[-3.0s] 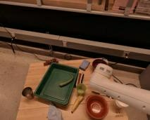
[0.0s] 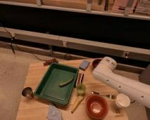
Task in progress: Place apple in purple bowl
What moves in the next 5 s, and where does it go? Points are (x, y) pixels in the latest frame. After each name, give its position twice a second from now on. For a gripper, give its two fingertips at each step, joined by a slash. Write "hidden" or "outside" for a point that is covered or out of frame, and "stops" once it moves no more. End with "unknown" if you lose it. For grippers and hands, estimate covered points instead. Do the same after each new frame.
robot's right gripper: (98, 75)/(99, 74) (97, 76)/(99, 74) (99, 75)/(100, 74) (110, 73)/(110, 72) (114, 69)/(115, 68) (111, 64)/(112, 64) (104, 65)/(105, 64) (107, 64)/(108, 64) (104, 63)/(104, 62) (105, 62)/(106, 62) (102, 61)/(102, 60)

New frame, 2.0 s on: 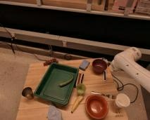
robot's right gripper: (114, 69)/(115, 68) (111, 64)/(112, 64) (104, 65)/(105, 64) (107, 64)/(108, 64) (104, 63)/(104, 62) (105, 62)/(106, 62) (102, 61)/(102, 60) (101, 61)/(102, 60) (99, 62)/(103, 58) (96, 65)/(106, 56) (96, 66)/(104, 56)

